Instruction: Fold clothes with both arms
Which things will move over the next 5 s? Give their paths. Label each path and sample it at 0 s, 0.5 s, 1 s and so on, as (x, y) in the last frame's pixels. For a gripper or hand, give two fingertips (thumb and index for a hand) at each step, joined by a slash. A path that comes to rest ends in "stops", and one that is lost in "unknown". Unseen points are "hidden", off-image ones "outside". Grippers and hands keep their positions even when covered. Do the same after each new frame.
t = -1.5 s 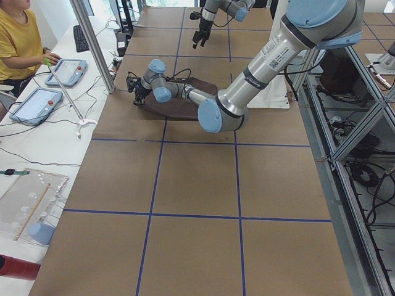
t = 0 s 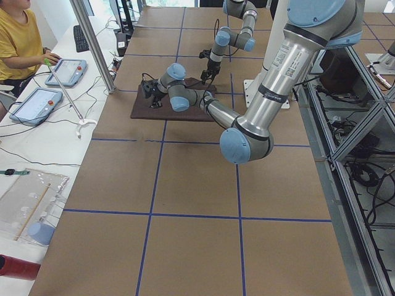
dark brown shirt: (174, 101) (174, 101) (174, 101) (174, 101) (175, 100) (176, 99) (181, 97) (187, 94) stops
hand on the left: (56, 55)/(62, 59) (56, 55)/(62, 59) (56, 55)/(62, 59) (56, 55)/(62, 59) (50, 48)/(56, 51) (44, 40)/(49, 43) (43, 44)/(47, 46) (45, 53)/(47, 56) (45, 56)/(48, 59) stops
robot's left gripper: (150, 107)/(147, 98) (149, 108)/(146, 99) (148, 112)/(145, 103) (150, 109)/(147, 100) (152, 110)/(149, 100) (152, 111)/(149, 102) (170, 108)/(166, 99) (194, 106)/(189, 97) (217, 108)/(209, 97) (223, 109)/(214, 98) (230, 114)/(221, 105)
robot's right gripper: (203, 83)/(212, 79) (207, 85)/(215, 81) (209, 86)/(216, 82) (210, 87)/(216, 83) (212, 86)/(214, 85) (213, 83)/(213, 83) (219, 71)/(219, 71) (222, 70)/(222, 70) stops

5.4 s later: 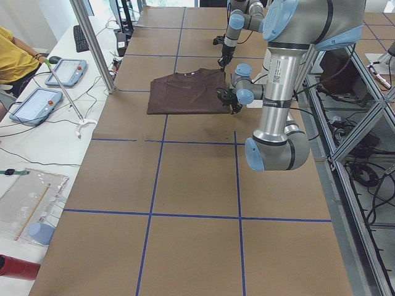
dark brown shirt: (188, 93) (188, 93) (188, 93) (192, 91) (196, 90) (195, 90) (191, 91) (187, 92) stops
hand on the left: (45, 57)/(48, 61) (45, 57)/(48, 61) (45, 57)/(48, 61) (45, 57)/(48, 61) (45, 57)/(48, 61) (45, 57)/(48, 61) (45, 57)/(48, 61) (45, 57)/(48, 61) outside outside (7, 47)/(12, 51)
robot's left gripper: (232, 114)/(224, 105) (232, 114)/(224, 107) (229, 112)/(227, 110) (228, 109)/(228, 109) (232, 101)/(232, 101) (237, 87)/(236, 87) (211, 87)/(211, 86) (195, 90)/(195, 90) (188, 93)/(188, 93) (177, 100)/(177, 100) (151, 107)/(150, 102)
robot's right gripper: (222, 70)/(222, 70) (222, 70)/(222, 70) (222, 70)/(222, 70) (222, 70)/(222, 70) (224, 66)/(224, 66) (224, 56)/(224, 56) (204, 56)/(204, 56) (192, 58)/(192, 58) (186, 59)/(186, 59) (177, 64)/(178, 64) (155, 66)/(160, 64)

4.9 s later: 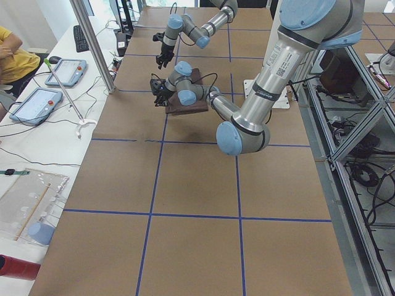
hand on the left: (7, 47)/(12, 52) (6, 46)/(11, 50) (4, 44)/(9, 49) (6, 44)/(12, 47) (8, 43)/(15, 46) (10, 43)/(18, 44) (9, 42)/(17, 43) (7, 41)/(15, 43) stops
robot's left gripper: (156, 106)/(156, 103) (149, 105)/(147, 92) (148, 119)/(151, 105) (131, 142)/(141, 127) (123, 150)/(136, 136) (125, 152)/(137, 136) (130, 159)/(140, 142) (143, 170)/(153, 152) (152, 181)/(163, 163) stops
robot's right gripper: (160, 67)/(164, 66) (148, 61)/(158, 57) (156, 41)/(162, 36) (165, 13)/(167, 8) outside outside outside outside outside stops

